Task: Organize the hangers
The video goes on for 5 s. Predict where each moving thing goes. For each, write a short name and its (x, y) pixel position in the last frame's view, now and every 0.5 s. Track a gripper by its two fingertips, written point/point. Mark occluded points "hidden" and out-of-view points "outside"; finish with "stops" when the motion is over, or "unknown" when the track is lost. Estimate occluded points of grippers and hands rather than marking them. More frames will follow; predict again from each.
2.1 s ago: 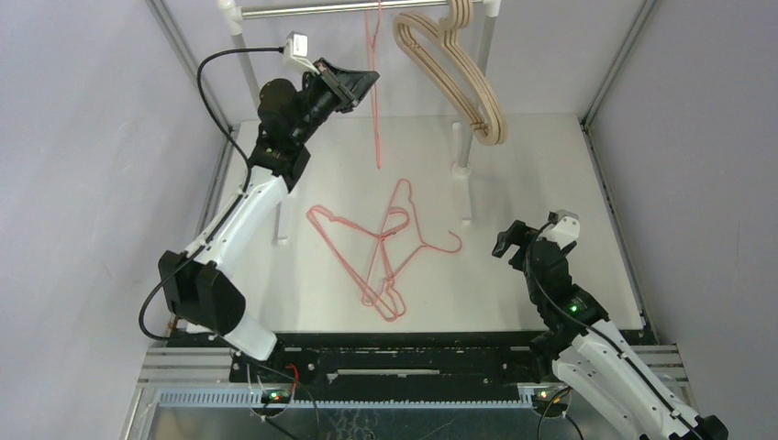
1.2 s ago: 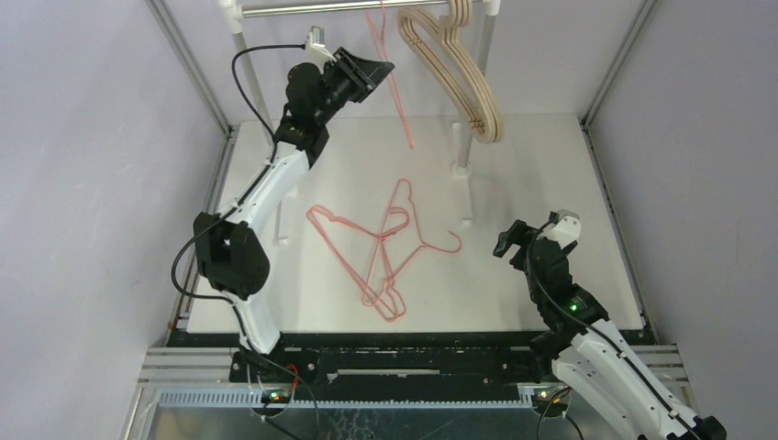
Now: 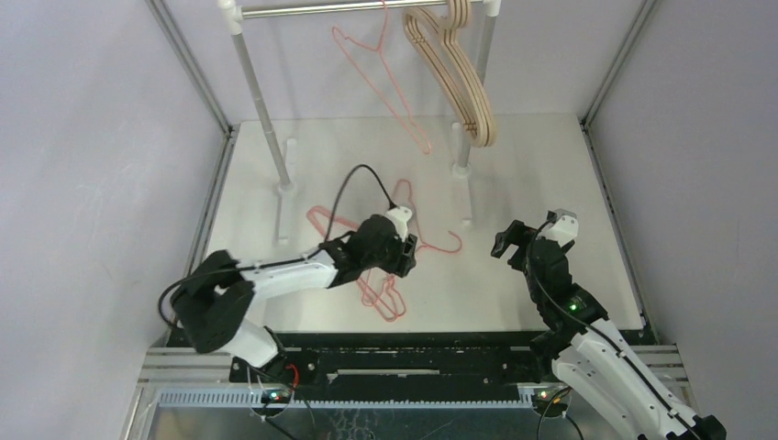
pink wire hanger: (402, 243) (401, 242) (395, 236) (379, 234) (354, 240) (343, 243) (343, 243) (343, 243) (347, 243) (346, 225) (329, 159)
robot's left gripper: (398, 253)/(414, 261) (402, 252)/(415, 261) (409, 258)/(409, 258) (379, 202)/(379, 202) (362, 180)/(362, 180) (351, 220)/(363, 218) (329, 248)/(336, 246) (315, 256)/(326, 252) (331, 252)/(331, 252) (332, 242)/(332, 242) (308, 168)/(308, 168)

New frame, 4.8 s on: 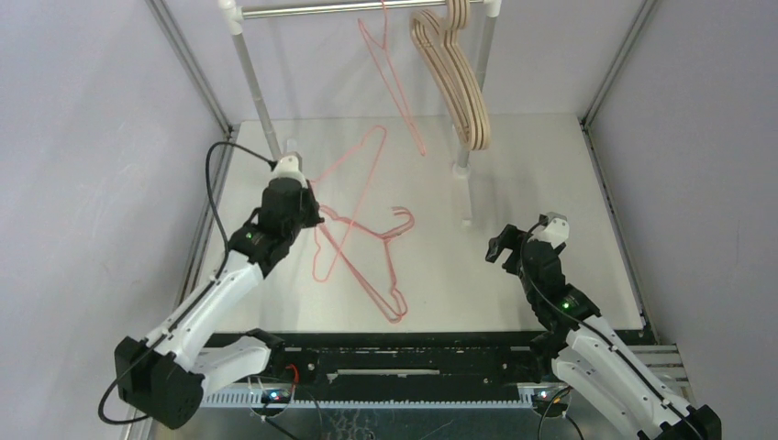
pink wire hanger: (390, 72) (390, 72) (381, 69) (384, 69) (375, 77) (384, 68) (383, 69) (384, 72) stops
pink wire hanger: (338, 194) (315, 107) (308, 89) (312, 87) (321, 97) (326, 73) (340, 73) (343, 76) (332, 78) (342, 74) (338, 75)
robot's left gripper: (316, 204)/(316, 204) (294, 118)/(294, 118) (282, 91)/(282, 91) (291, 92)/(291, 92) (296, 102)/(296, 102) (299, 76)/(299, 76) (318, 61)/(318, 61) (327, 78)/(346, 86) (287, 87)/(334, 97) (302, 176)/(334, 175) (360, 246)/(379, 245)

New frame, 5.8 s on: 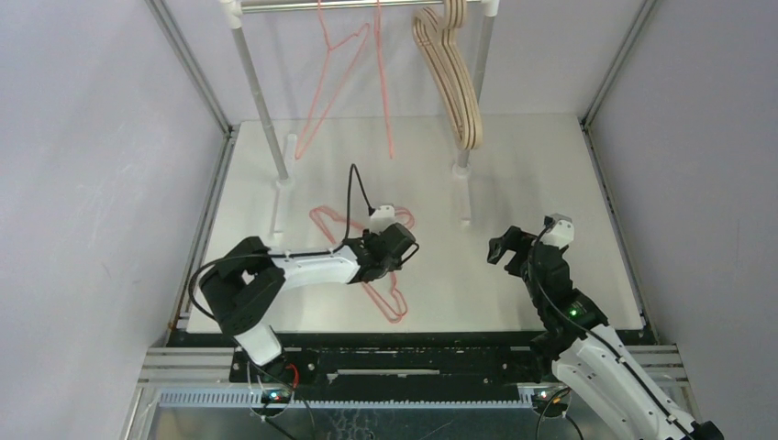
pink wire hanger: (371, 255) (374, 253) (380, 253) (385, 256) (388, 255) (383, 241) (375, 212) (367, 183) (372, 214) (391, 283) (402, 314)
robot's left gripper: (381, 257)/(394, 256) (386, 259)/(391, 259) (387, 263)/(387, 263) (398, 261)/(398, 261) (402, 268)/(402, 268) (395, 239)/(395, 239) (375, 206)/(375, 206) (368, 178)/(368, 178) (352, 148)/(352, 148) (371, 173)/(371, 173) (372, 242)/(382, 247)

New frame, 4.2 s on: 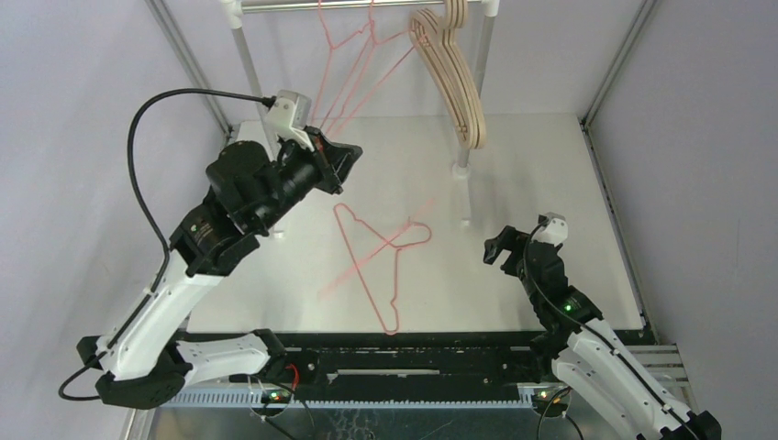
pink wire hanger: (379, 247) (401, 313) (402, 315) (402, 315) (402, 315) (402, 315) (402, 315) (401, 316) (400, 300) (384, 238) (382, 190)
robot's left gripper: (360, 147)/(360, 147) (371, 203)/(374, 204) (375, 271)/(386, 280) (402, 301)/(411, 317) (411, 316)/(418, 333) (415, 323)/(421, 339) (417, 330)/(422, 341) (415, 338)/(415, 338) (416, 317)/(416, 317) (400, 245)/(400, 245) (401, 200)/(401, 200)

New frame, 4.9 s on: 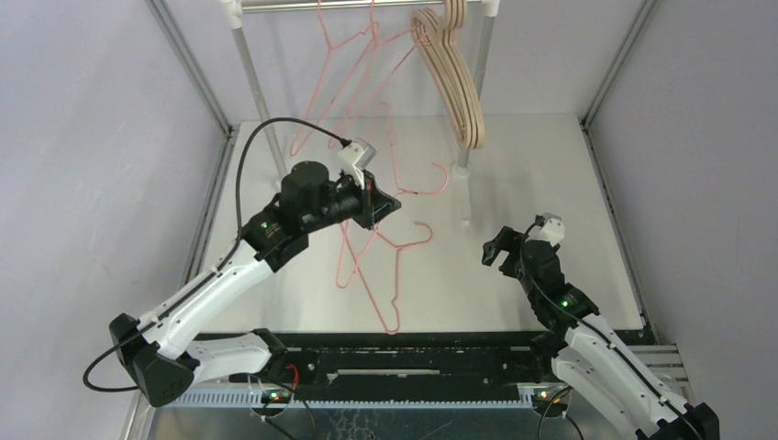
pink wire hanger: (376, 75) (376, 75) (377, 75) (375, 75) (366, 72) (349, 72) (321, 74) (317, 73) (320, 74) (319, 77) (315, 83)
pink wire hanger: (332, 75) (332, 75) (332, 75) (332, 75) (331, 75) (335, 75) (313, 75) (307, 75) (309, 75) (309, 78) (307, 84)
pink wire hanger: (379, 194) (395, 159) (404, 113) (400, 82) (389, 77) (361, 73) (329, 72) (327, 73) (332, 79) (332, 86) (328, 89)
robot's left gripper: (399, 203)/(399, 203) (419, 168)/(419, 168) (426, 105)/(426, 105) (416, 70)/(416, 70) (405, 56)/(405, 56) (369, 53)/(369, 53) (327, 46)/(327, 46) (329, 52)/(329, 52) (336, 49)/(336, 49) (329, 69)/(336, 61) (308, 78)/(334, 68)
robot's right gripper: (486, 244)/(518, 254) (487, 242)/(518, 251) (492, 232)/(525, 242) stops

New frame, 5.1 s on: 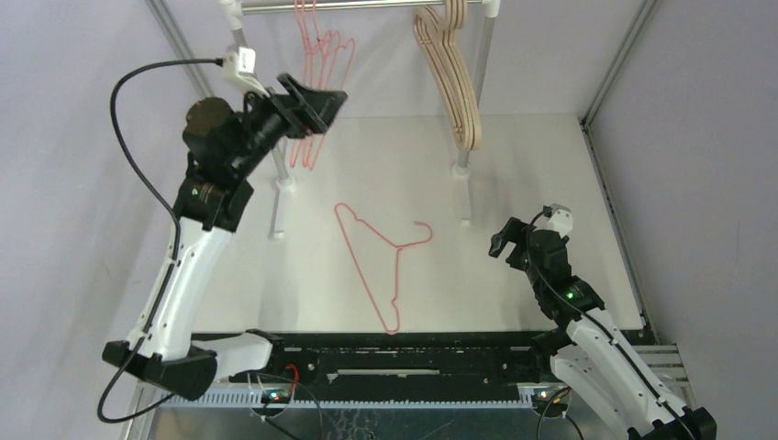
pink wire hanger: (314, 85) (315, 69) stops
pink wire hanger: (306, 85) (311, 69) stops
pink wire hanger: (327, 90) (322, 70) (320, 76) (320, 73) (321, 71) (326, 75) (321, 72) (327, 75) stops
pink wire hanger: (381, 260) (381, 260) (381, 260) (381, 260) (381, 260) (381, 260) (381, 260) (381, 260) (388, 258) (398, 256) (397, 256)
robot's left gripper: (316, 96)/(345, 94) (375, 203)/(405, 213) (350, 247)/(381, 253) (322, 263)/(352, 261) (321, 267)/(351, 266) (322, 267)/(351, 265) (319, 264)/(348, 262) (315, 265)/(344, 262) (318, 269)/(347, 267) (328, 270)/(356, 268) (336, 271)/(363, 269)
robot's right gripper: (494, 237)/(527, 247) (494, 236)/(527, 247) (471, 242)/(504, 248) (413, 243)/(440, 242) (399, 270)/(418, 268) (389, 269)/(407, 266) (392, 271)/(406, 269) (399, 271)/(404, 270) (410, 267)/(410, 267) (417, 260)/(417, 260) (413, 257)/(413, 257)

